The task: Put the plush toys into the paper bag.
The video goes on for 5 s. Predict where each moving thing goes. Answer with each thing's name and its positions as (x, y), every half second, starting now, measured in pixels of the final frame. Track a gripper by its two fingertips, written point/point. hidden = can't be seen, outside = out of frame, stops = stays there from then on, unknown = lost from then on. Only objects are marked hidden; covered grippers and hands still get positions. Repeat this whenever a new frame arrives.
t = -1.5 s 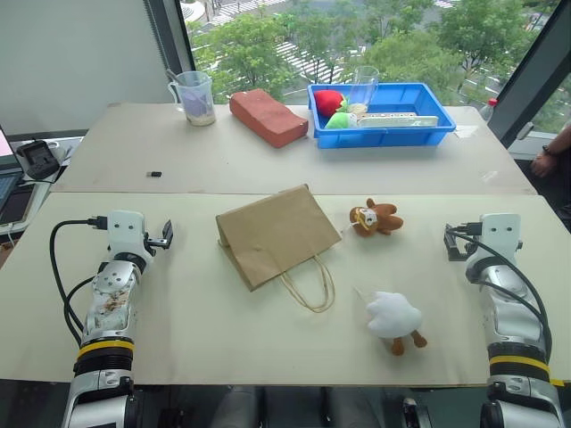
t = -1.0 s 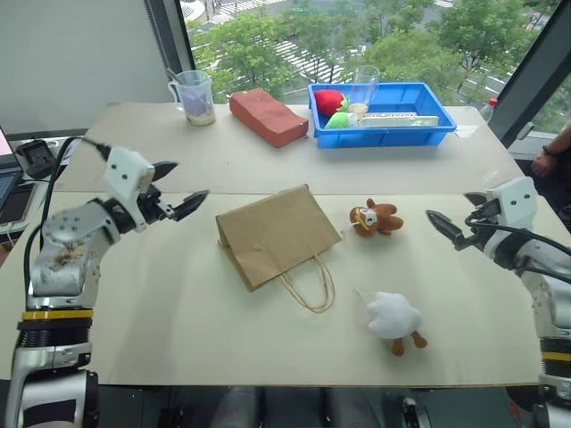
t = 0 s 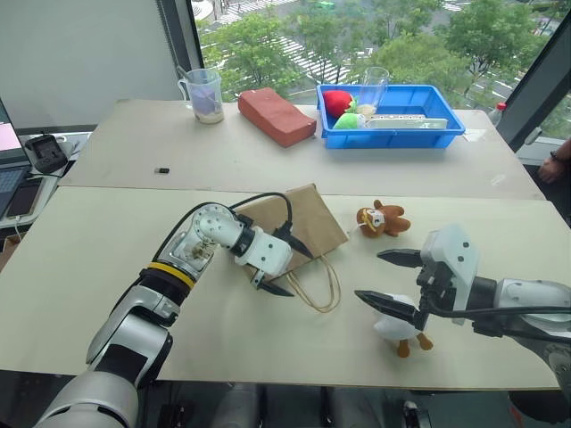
brown paper bag: (285, 237) (285, 237) (285, 237) (285, 237) (284, 235) (284, 226) (279, 224) (261, 218) (265, 212) (268, 205) (270, 203)
brown plush animal: (382, 220) (382, 220) (382, 220) (382, 220) (382, 220) (382, 220) (378, 219) (371, 218) stops
left gripper: (294, 296)/(313, 258) (299, 294)/(318, 256) (304, 292)/(322, 255) (302, 294)/(319, 263) (314, 278)/(320, 268) (321, 226)/(321, 222) (320, 218)/(320, 214) (302, 164)/(301, 160) (285, 149)/(284, 144) (269, 133)/(267, 129) (273, 146)/(270, 142)
right gripper: (354, 292)/(377, 255) (356, 290)/(378, 252) (357, 288)/(380, 250) (357, 289)/(380, 251) (358, 285)/(383, 248) (361, 273)/(386, 243) (307, 232)/(311, 228) (278, 249)/(283, 244) (277, 246)/(282, 242) (276, 244)/(280, 239) (312, 269)/(322, 256)

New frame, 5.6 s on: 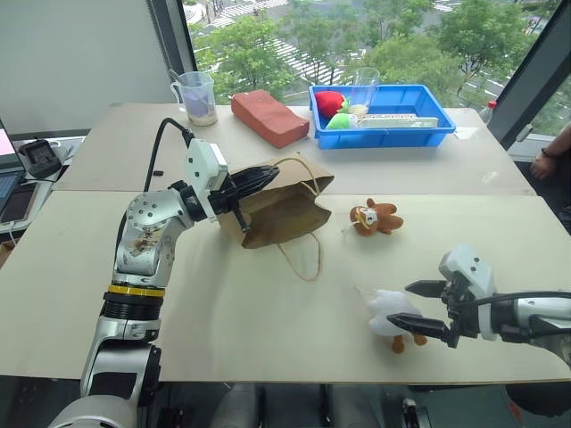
brown paper bag: (274, 202) (275, 205) (274, 205) (270, 207) (261, 205) (252, 204) (251, 202) (247, 204) (252, 206) stops
white plush duck: (395, 318) (393, 291) (349, 234) (285, 214) (267, 216) (249, 218) (249, 217) (247, 219) (256, 219) stops
brown plush animal: (375, 218) (377, 218) (377, 218) (376, 218) (375, 217) (374, 215) (373, 214) (324, 201) (279, 200) stops
left gripper: (279, 171)/(277, 167) (280, 167)/(277, 163) (280, 164)/(277, 160) (281, 163)/(279, 158) (283, 164)/(281, 160) (285, 166)/(283, 161) (282, 163)/(279, 160) (283, 162)/(280, 159) (290, 164)/(287, 160) stops
right gripper: (386, 317)/(405, 288) (388, 312)/(402, 290) (350, 253)/(355, 246) (296, 229)/(303, 218) (320, 225)/(334, 209) (344, 222)/(366, 200) (360, 222)/(372, 211) (317, 208)/(323, 201) (272, 208)/(278, 199) (272, 217)/(283, 200) (301, 236)/(319, 210)

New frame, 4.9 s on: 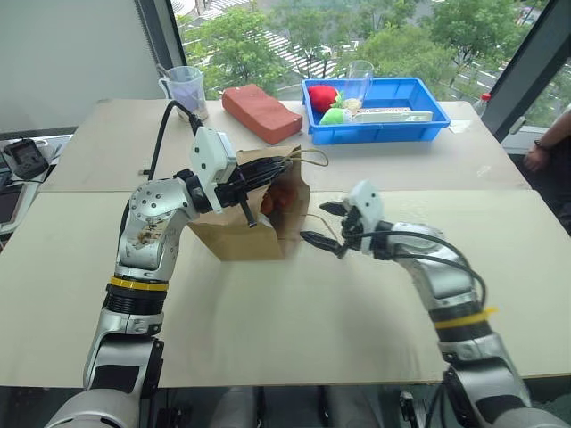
brown paper bag: (252, 208) (255, 206) (271, 200) (309, 185) (300, 202) (279, 217) (278, 220) (281, 222) (285, 228) (288, 228) (292, 229)
white plush duck: (258, 222) (260, 221) (261, 220) hidden hidden hidden (276, 231) (280, 236) (281, 243) stops
brown plush animal: (277, 200) (279, 200) (280, 200) hidden hidden hidden (298, 194) (302, 204) (304, 210) stops
left gripper: (292, 161)/(289, 158) (294, 161)/(291, 158) (303, 147)/(300, 143) (323, 111)/(321, 107) (312, 131)/(310, 127) (292, 158)/(290, 153) (285, 185)/(270, 159) (249, 209)/(227, 174) (255, 242)/(234, 207) (259, 249)/(236, 217) (275, 261)/(253, 226)
right gripper: (300, 234)/(319, 206) (306, 247)/(319, 228) (314, 222)/(321, 213) (322, 154)/(327, 149) (302, 162)/(307, 157) (292, 178)/(296, 174) (284, 202)/(295, 169) (309, 219)/(320, 169) (316, 231)/(325, 180) (328, 240)/(332, 186) (327, 237)/(328, 179)

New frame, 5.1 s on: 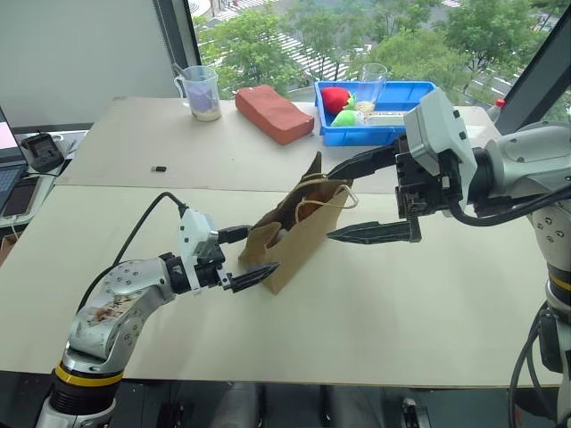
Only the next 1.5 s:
brown paper bag: (294, 229) (294, 229) (304, 231) (328, 255)
left gripper: (279, 264)/(257, 228) (286, 250)/(264, 224) (277, 238)/(272, 235) (289, 252)/(285, 248)
right gripper: (327, 235)/(327, 177) (312, 218)/(316, 156) (323, 210)/(328, 150) (381, 181)/(391, 132)

